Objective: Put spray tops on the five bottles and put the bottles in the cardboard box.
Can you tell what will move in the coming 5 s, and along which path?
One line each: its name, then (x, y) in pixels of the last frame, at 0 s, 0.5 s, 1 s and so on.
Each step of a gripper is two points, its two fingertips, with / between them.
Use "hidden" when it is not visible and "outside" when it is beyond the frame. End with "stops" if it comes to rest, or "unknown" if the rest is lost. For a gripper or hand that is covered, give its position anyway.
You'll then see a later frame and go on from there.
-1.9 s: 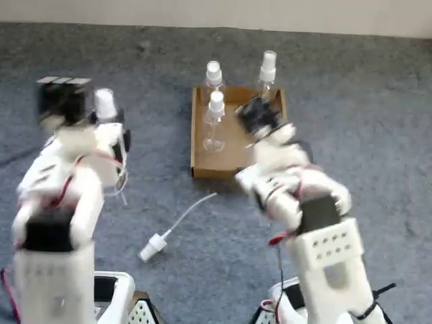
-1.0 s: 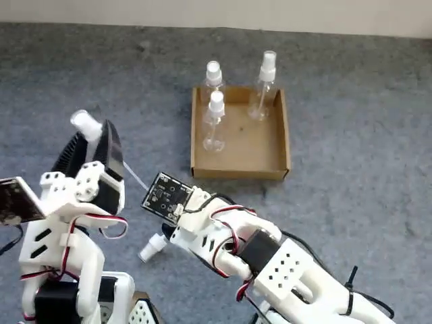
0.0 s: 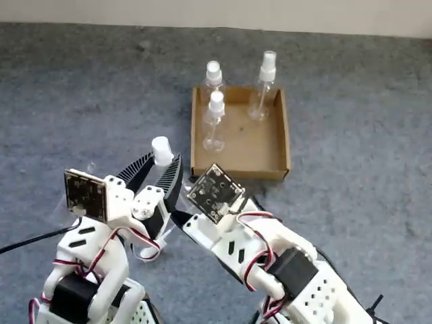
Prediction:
white spray top with tube: (169, 170) (184, 177) (194, 174) (199, 171) (196, 184) (197, 185) (200, 179) (194, 135) (190, 96) (200, 117) (210, 126)
clear plastic bottle: (198, 212) (204, 213) (209, 204) (208, 201) (205, 213) (205, 214) (208, 208) (202, 170) (197, 135) (201, 152) (207, 155)
left gripper: (153, 153)/(179, 155) (167, 162)/(191, 166) (162, 160)/(188, 163) (140, 146)/(165, 149) (137, 137)/(162, 139) (156, 144)/(178, 148) (146, 144)/(171, 148) (158, 152)/(192, 168) (170, 160)/(212, 186) stops
right gripper: (171, 212)/(191, 178) (180, 212)/(200, 180) (188, 194)/(206, 167) (185, 185)/(211, 167) (182, 200)/(208, 181) (182, 200)/(208, 181) (185, 195)/(210, 176) (179, 151)/(206, 134) (173, 111)/(203, 96) (183, 130)/(215, 115) (194, 138)/(226, 123)

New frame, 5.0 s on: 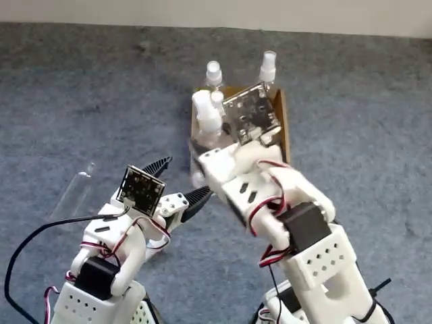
white spray top with tube: (207, 128) (245, 98) (265, 93) (261, 105) (263, 105) (264, 105) (265, 104) (266, 104) (269, 104) (268, 106) (265, 109)
clear plastic bottle: (205, 157) (241, 125) (260, 117) (259, 128) stops
left gripper: (172, 157)/(214, 187) (163, 155)/(206, 179) (158, 153)/(202, 174) stops
right gripper: (192, 140)/(223, 124) (229, 107)/(258, 100) (250, 99)/(277, 96) (246, 109)/(273, 107) (248, 109)/(275, 107) (250, 107)/(278, 106) (252, 106)/(280, 106) (252, 106)/(280, 106) (252, 107)/(282, 106) (253, 108)/(284, 107) (255, 102)/(288, 103)

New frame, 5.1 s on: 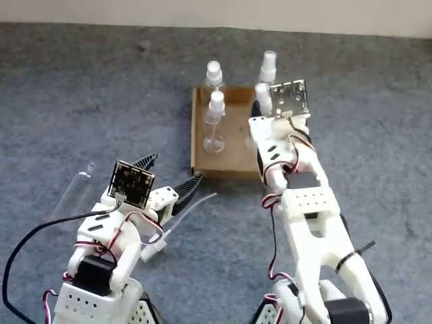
clear plastic bottle: (74, 197) (74, 197) (74, 197) (79, 192) (83, 187) (122, 192) (212, 212) (262, 226) (252, 231) (246, 235) (252, 238)
left gripper: (158, 153)/(202, 174) (116, 148)/(169, 158) (42, 165)/(91, 167) (54, 172)/(96, 181) (66, 179)/(101, 194) (109, 191)/(136, 211) (200, 209)/(217, 233) (240, 210)/(254, 236) (202, 185)/(226, 209) (166, 167)/(197, 188) (137, 173)/(171, 192)
right gripper: (256, 101)/(289, 102) (260, 111)/(297, 109) (260, 154)/(297, 147) (286, 181)/(320, 176) (311, 208)/(344, 205) (332, 227)/(363, 225) (346, 231)/(378, 231) (348, 232)/(380, 232) (333, 227)/(365, 227) (316, 223)/(349, 223) (292, 225)/(323, 227)

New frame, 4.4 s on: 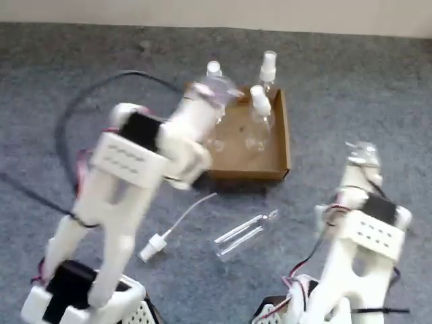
white spray top with tube: (169, 232) (169, 232) (169, 232) (169, 232) (169, 232) (169, 232) (155, 220) (131, 191) (125, 177) (131, 177) (126, 179)
clear plastic bottle: (245, 235) (251, 237) (257, 240) (262, 242) hidden hidden hidden hidden hidden hidden hidden
left gripper: (172, 165)/(203, 187) (143, 172)/(176, 191) (114, 178)/(150, 195) (96, 187)/(132, 202) (119, 204)/(148, 220) (140, 225)/(161, 244) (132, 232)/(147, 247) (109, 206)/(122, 218) (103, 191)/(117, 202) (109, 186)/(123, 196) (103, 189)/(117, 197)
right gripper: (321, 223)/(354, 223) (297, 225)/(328, 226) (272, 227)/(303, 230) (263, 227)/(292, 232) (315, 221)/(342, 227) (357, 215)/(383, 222) (361, 215)/(386, 221) (362, 216)/(387, 221) (361, 217)/(387, 221) (359, 220)/(386, 221) (359, 220)/(386, 221)

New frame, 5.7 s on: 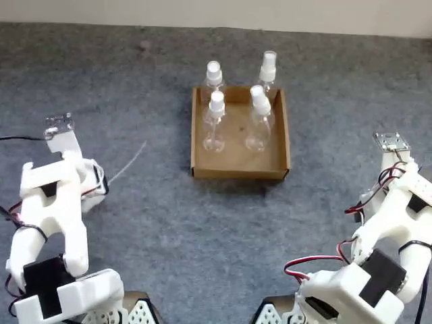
white spray top with tube: (105, 186) (103, 188) (102, 189) (107, 195) (110, 198) (102, 200) (87, 183) (92, 189) (92, 190) (92, 191) (102, 195)
left gripper: (82, 194)/(97, 204) (63, 199)/(77, 211) (59, 206)/(86, 198) (70, 215)/(101, 192) (79, 211)/(109, 193) (81, 199)/(106, 196) (70, 176)/(91, 179) (79, 180)/(97, 185) (83, 178)/(101, 183) (87, 177)/(105, 181) (101, 179)/(118, 184)

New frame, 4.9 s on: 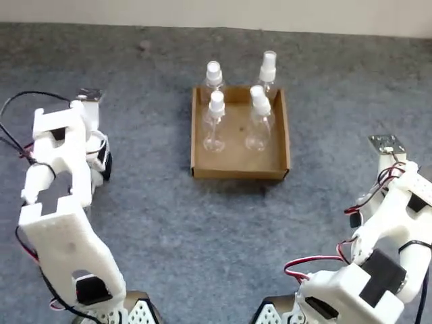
white spray top with tube: (92, 192) (120, 202) (119, 205) (121, 206) (118, 204) (126, 203) (129, 206) (130, 208) (130, 209) (127, 184) (122, 153)
left gripper: (90, 176)/(108, 180) (121, 187)/(138, 195) (122, 189)/(139, 198) (126, 191)/(142, 199) (121, 186)/(137, 193) (128, 183)/(146, 191) (131, 187)/(150, 196) (131, 189)/(151, 198) (132, 190)/(151, 198) (120, 162)/(142, 167) (105, 128)/(131, 128)
right gripper: (354, 226)/(384, 221) (354, 226)/(384, 221) (355, 226)/(384, 221) (357, 225)/(385, 221) (357, 225)/(385, 221) (355, 219)/(385, 219) (342, 211)/(374, 212) (338, 213)/(368, 211) (335, 210)/(362, 208) (283, 203)/(309, 196) (217, 194)/(243, 180)

